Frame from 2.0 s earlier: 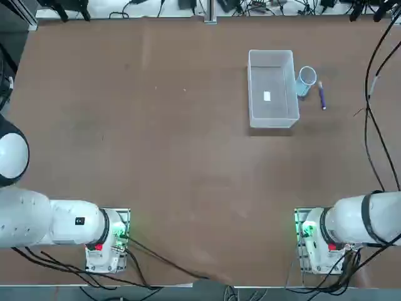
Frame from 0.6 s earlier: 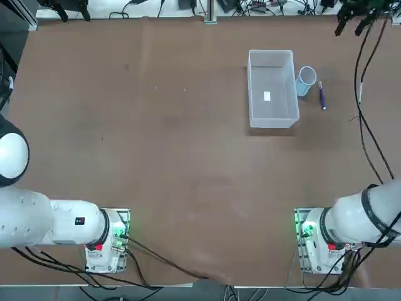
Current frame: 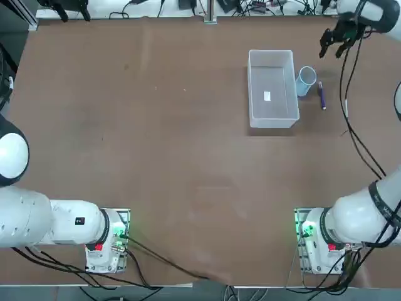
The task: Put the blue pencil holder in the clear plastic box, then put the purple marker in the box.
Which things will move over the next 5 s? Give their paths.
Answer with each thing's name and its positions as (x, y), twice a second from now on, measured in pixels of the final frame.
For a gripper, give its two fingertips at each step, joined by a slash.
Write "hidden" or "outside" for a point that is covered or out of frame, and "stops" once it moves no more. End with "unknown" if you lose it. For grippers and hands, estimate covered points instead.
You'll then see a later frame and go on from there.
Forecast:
blue pencil holder: (306, 81) (306, 81) (306, 81) (305, 81) (307, 78) (315, 64) (304, 50) (282, 59) (263, 72) (261, 78) (259, 83)
right gripper: (321, 57)/(338, 58) (313, 75)/(326, 75) (312, 78)/(323, 78) (312, 79)/(318, 79) (314, 77)/(317, 77) (322, 62)/(326, 63) (312, 50)/(315, 50) (289, 58)/(293, 59) (269, 72)/(273, 73) (267, 78)/(271, 79) (264, 83)/(268, 85)

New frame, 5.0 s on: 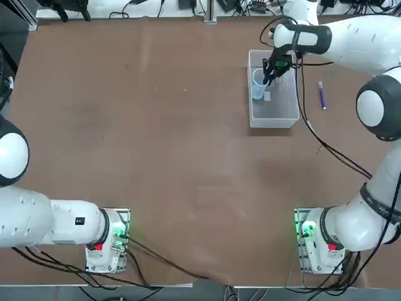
right gripper: (264, 83)/(268, 85) (264, 85)/(268, 86) (263, 82)/(271, 84) (272, 68)/(285, 71) (299, 59)/(315, 62) (321, 70)/(336, 71) (324, 83)/(338, 84) (320, 94)/(332, 94) (318, 98)/(329, 97) (319, 98)/(325, 97) (321, 98)/(325, 97)

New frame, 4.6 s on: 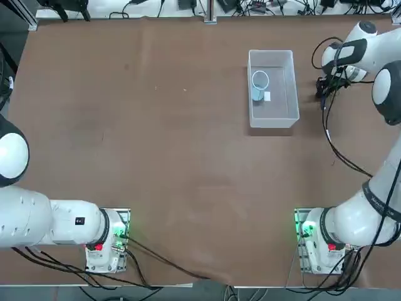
purple marker: (322, 95) (323, 95) (324, 95) (329, 77) (315, 48) (289, 64) (278, 83) (278, 91) (278, 93) stops
right gripper: (320, 98)/(324, 97) (321, 98)/(325, 97) (322, 97)/(326, 97) (326, 78)/(331, 78) (313, 49)/(318, 50) (287, 66)/(292, 67) (276, 84)/(281, 85) (276, 93)/(280, 93) (276, 95)/(281, 95) (275, 95)/(282, 95) (272, 87)/(286, 88)

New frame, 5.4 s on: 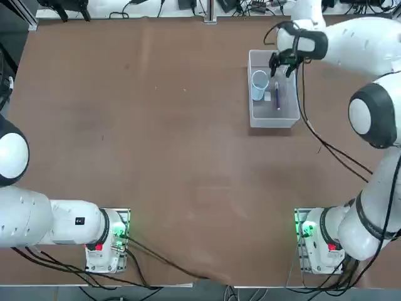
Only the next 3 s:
right gripper: (272, 77)/(288, 77) (279, 54)/(296, 56) (297, 23)/(316, 24) outside outside (357, 14)/(382, 14) (357, 14)/(382, 14)

